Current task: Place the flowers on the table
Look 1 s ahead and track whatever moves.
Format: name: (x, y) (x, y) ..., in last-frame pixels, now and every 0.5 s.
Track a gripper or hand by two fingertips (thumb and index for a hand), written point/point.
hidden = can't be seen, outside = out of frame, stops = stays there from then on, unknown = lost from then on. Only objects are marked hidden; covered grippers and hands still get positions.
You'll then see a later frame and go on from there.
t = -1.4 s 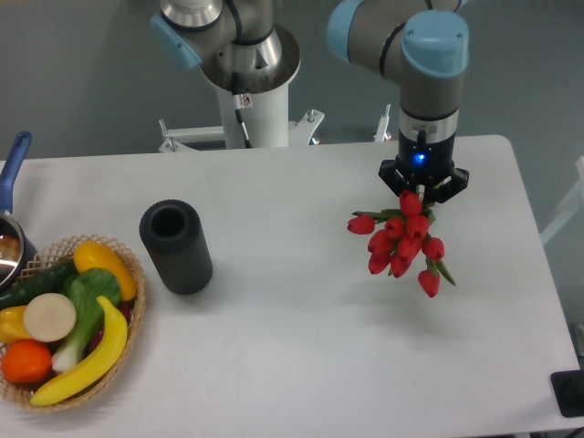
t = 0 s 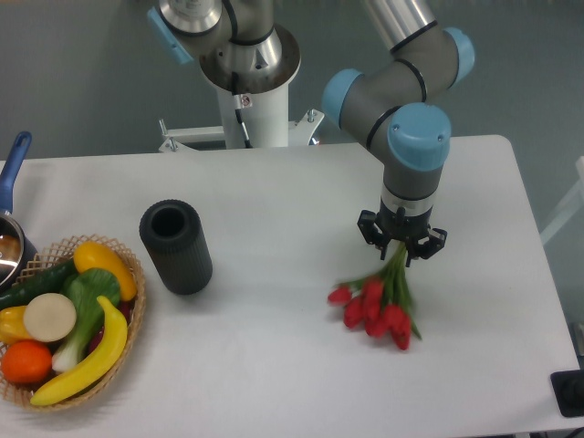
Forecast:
dark cylindrical vase: (176, 247) (175, 245) (177, 260)
robot gripper: (383, 259)/(408, 266) (376, 247)/(421, 257) (394, 227)/(449, 240)
human hand: outside (148, 276)/(211, 248) (153, 290)/(212, 260)

